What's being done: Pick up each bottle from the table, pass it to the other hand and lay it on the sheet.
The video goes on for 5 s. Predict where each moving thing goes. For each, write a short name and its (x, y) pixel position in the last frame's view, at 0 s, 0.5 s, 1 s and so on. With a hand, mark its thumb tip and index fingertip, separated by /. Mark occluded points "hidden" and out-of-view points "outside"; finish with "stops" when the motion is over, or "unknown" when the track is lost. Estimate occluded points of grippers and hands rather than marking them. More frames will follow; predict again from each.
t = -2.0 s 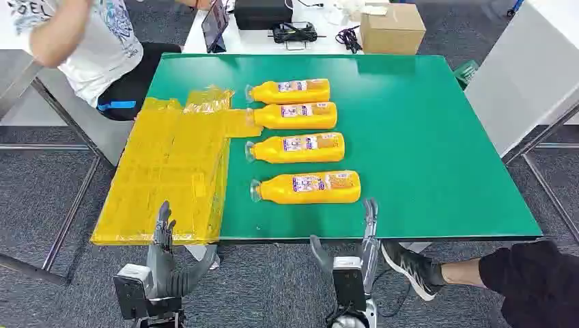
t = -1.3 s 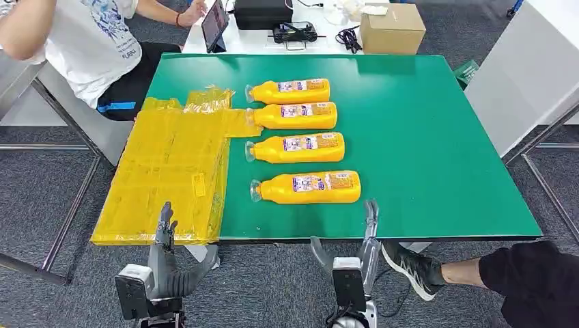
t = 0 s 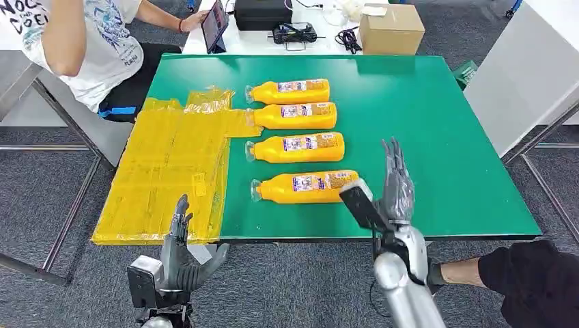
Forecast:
orange detergent bottle: (308, 188) (308, 188) (308, 188) (308, 188) (308, 188) (307, 189) (306, 194) (306, 194) (306, 194) (299, 169) (280, 179)
right robot hand: (348, 188)/(385, 140) (327, 169)/(346, 122) (308, 180)/(318, 132) (289, 190)/(291, 141) (317, 202)/(315, 153) (329, 213)/(325, 165) (332, 219)/(327, 171) (336, 220)/(330, 174) (337, 217)/(335, 178) (326, 197)/(332, 163) (305, 214)/(316, 177)
human hand (white-shirted person's right hand) on the left: outside (142, 43)/(149, 48) (140, 41)/(148, 45) (138, 38)/(147, 42) (143, 73)/(149, 76) (145, 77)/(151, 80) (145, 77)/(151, 80) (147, 75)/(154, 77) (143, 80)/(149, 82) (143, 77)/(149, 80) (177, 102)/(183, 109)
human hand (white-shirted person's left hand) on the right: (202, 18)/(209, 11) (202, 18)/(209, 10) (202, 18)/(209, 10) (202, 18)/(209, 11) (202, 18)/(209, 11) (200, 16)/(207, 8) (194, 11)/(201, 2) outside outside (138, 33)/(129, 37) (145, 36)/(141, 40)

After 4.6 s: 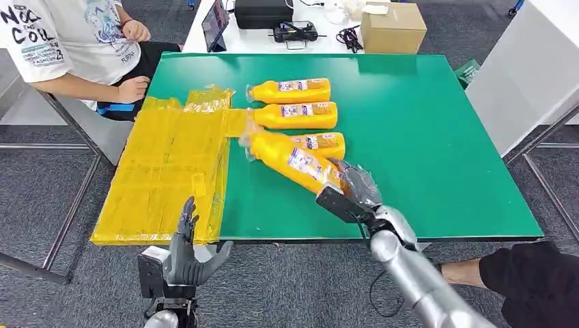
orange detergent bottle: (298, 164) (275, 183) (252, 202) (230, 221) (222, 229) (222, 235) (222, 238) (222, 239) (192, 207) (162, 174) (145, 155)
orange detergent bottle: (297, 148) (301, 158) (306, 168) (310, 178) (315, 184) (315, 184) (315, 187) (318, 198) stops
orange detergent bottle: (294, 116) (294, 116) (294, 116) (294, 116) (295, 117) (300, 125) (300, 141) (300, 141) (302, 145) (304, 149) (305, 153)
left robot hand: (231, 241)/(193, 197) (234, 243)/(197, 199) (237, 245)/(201, 201) (240, 246)/(204, 204) (237, 244)/(220, 192) (235, 245)/(220, 196) (232, 246)/(225, 211) (230, 245)/(226, 214) (207, 216)/(200, 179) (184, 188)/(174, 144) (170, 172)/(162, 126)
right robot hand: (324, 193)/(332, 160) (300, 219)/(312, 182) (276, 244)/(291, 203) (252, 270)/(271, 224) (240, 276)/(256, 229) (237, 281)/(252, 234) (236, 283)/(250, 235) (235, 285)/(247, 228) (268, 271)/(286, 201) (301, 256)/(325, 174) (318, 240)/(349, 151)
human hand (white-shirted person's right hand) on the left: (143, 77)/(149, 80) (185, 108)/(191, 116) (227, 140)/(233, 152) (270, 171)/(275, 188) (268, 163)/(272, 175) (267, 129)/(274, 142) (264, 154)/(269, 170) (274, 187)/(277, 203) (265, 150)/(269, 164) (255, 114)/(261, 125) (229, 77)/(235, 86)
human hand (white-shirted person's left hand) on the right: (138, 33)/(129, 37) (147, 37)/(144, 40) (157, 41)/(158, 44) (166, 45)/(173, 47) (162, 45)/(168, 47) (160, 45)/(166, 46) (162, 46)/(169, 48) (164, 48)/(170, 50) (161, 43)/(168, 45) (159, 37)/(166, 39) (164, 27)/(171, 29)

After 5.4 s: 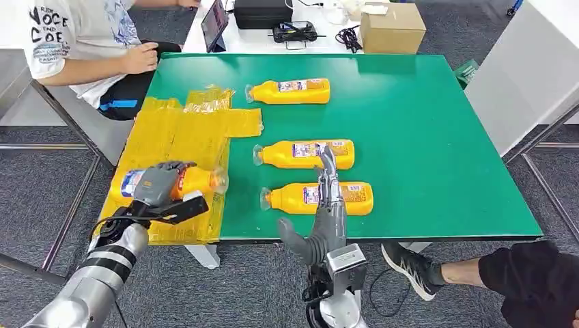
orange detergent bottle: (172, 184) (168, 192) (170, 197) (172, 201) (173, 201) (173, 201) (176, 129) (176, 98) (175, 92) stops
left robot hand: (185, 202)/(194, 166) (188, 210)/(198, 176) (190, 218)/(199, 174) (192, 227)/(200, 173) (200, 218)/(194, 169) (175, 162)/(136, 127) (147, 153)/(117, 133) (171, 190)/(131, 165) (181, 203)/(138, 173) (195, 207)/(156, 172) (205, 207)/(169, 171)
right robot hand: (281, 220)/(324, 148) (266, 219)/(318, 147) (263, 219)/(312, 150) (261, 218)/(307, 154) (258, 218)/(302, 156) (256, 218)/(301, 159) (252, 225)/(291, 163) (310, 208)/(327, 150) (323, 205)/(337, 149) (318, 210)/(328, 161) (323, 216)/(319, 169)
human hand (white-shirted person's right hand) on the left: (156, 44)/(157, 54) (150, 77)/(155, 82) (150, 81)/(153, 86) (149, 85)/(152, 91) (141, 72)/(143, 79) (116, 172)/(108, 197) (145, 113)/(141, 132) (148, 85)/(143, 104) (135, 67)/(142, 78) (138, 84)/(139, 96) (138, 82)/(139, 94)
human hand (white-shirted person's left hand) on the right: (192, 5)/(201, 5) (208, 6)/(217, 2) (212, 9)/(223, 4) (216, 11)/(228, 5) (217, 11)/(230, 5) (212, 7)/(223, 2) stops

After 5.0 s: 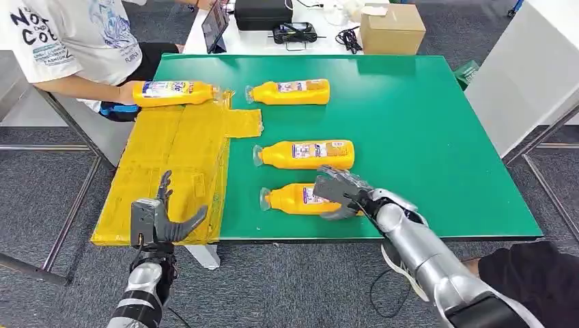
orange detergent bottle: (318, 198) (318, 198) (314, 201) (314, 202) (319, 199) (326, 186) (337, 160) (314, 184) (263, 204) (252, 215) (241, 226)
orange detergent bottle: (305, 154) (305, 154) (305, 154) (305, 154) (305, 154) (305, 154) (305, 154) (305, 154) (305, 154) (309, 166) (312, 178)
left robot hand: (205, 207)/(169, 171) (208, 209)/(173, 174) (213, 208)/(178, 174) (216, 206)/(181, 172) (217, 207)/(182, 174) (215, 212)/(184, 178) (214, 219)/(193, 180) (231, 227)/(214, 176) (252, 239)/(235, 188) (251, 241)/(236, 190) (249, 243)/(237, 191)
right robot hand: (323, 216)/(319, 169) (342, 216)/(333, 169) (329, 224)/(320, 179) (322, 225)/(311, 179) (328, 220)/(320, 179) (332, 210)/(332, 171) (332, 194)/(357, 156) (309, 217)/(336, 178) (267, 239)/(285, 197) (255, 249)/(273, 207) (244, 260)/(260, 217)
human hand (white-shirted person's right hand) on the left: (138, 82)/(139, 94) (154, 69)/(152, 79) (153, 71)/(151, 80) (153, 71)/(151, 81) (153, 70)/(151, 80) (153, 69)/(151, 79) (152, 71)/(150, 81) (152, 72)/(150, 81) (152, 72)/(150, 81) (193, 109)/(193, 120) (234, 146)/(235, 160)

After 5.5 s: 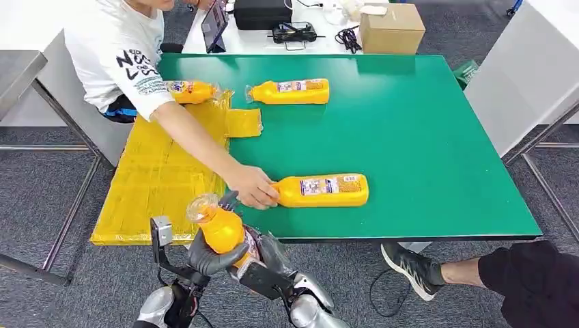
orange detergent bottle: (230, 236) (223, 239) (221, 237) (202, 215) (178, 189) (166, 157) (176, 158) (173, 170) (170, 180) (168, 189) (169, 195)
left robot hand: (247, 245)/(238, 193) (241, 244)/(231, 211) (236, 237)/(226, 205) (217, 210)/(200, 182) (200, 187)/(169, 161) (193, 168)/(168, 138) (200, 179)/(210, 143) (197, 186)/(205, 155) (194, 193)/(200, 166) (195, 202)/(202, 170) (203, 207)/(208, 169)
right robot hand: (233, 270)/(248, 227) (227, 271)/(241, 226) (224, 272)/(240, 222) (230, 253)/(244, 194) (279, 228)/(291, 164) (301, 213)/(326, 137) (280, 205)/(314, 129) (282, 212)/(294, 136) (281, 217)/(276, 144) (273, 217)/(265, 148) (270, 217)/(261, 150)
human hand (white-shirted person's right hand) on the left: (275, 183)/(278, 199) (276, 186)/(277, 205) (230, 102)/(237, 114) (130, 35)/(142, 42) (149, 78)/(142, 92) stops

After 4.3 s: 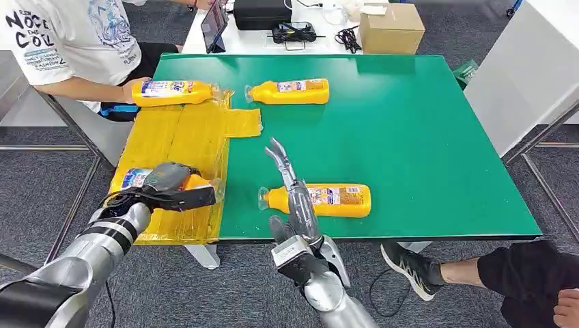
orange detergent bottle: (168, 186) (168, 194) (169, 197) (169, 197) (169, 197) (169, 197) (169, 197) (169, 197) (170, 162) (172, 126) (175, 109)
left robot hand: (192, 198)/(199, 170) (199, 207)/(207, 170) (209, 207)/(209, 167) (196, 179)/(180, 143) (176, 154)/(150, 125) (139, 149)/(124, 131) (162, 173)/(132, 149) (185, 197)/(140, 167) (198, 203)/(154, 168) (208, 203)/(165, 166) (212, 203)/(170, 166)
right robot hand: (274, 217)/(267, 148) (271, 217)/(262, 150) (269, 216)/(260, 151) (265, 217)/(257, 154) (259, 220)/(257, 157) (255, 226)/(270, 160) (292, 214)/(306, 156) (328, 202)/(341, 152) (327, 205)/(332, 156) (324, 208)/(320, 160) (333, 209)/(323, 162)
human hand (white-shirted person's right hand) on the left: (148, 79)/(141, 92) (148, 80)/(141, 92) (150, 82)/(143, 94) (150, 81)/(142, 93) (149, 80)/(142, 92) (149, 87)/(142, 100) (147, 121)/(140, 135) (146, 155)/(139, 170) (139, 138)/(134, 155) (134, 109)/(133, 126) (129, 86)/(134, 97)

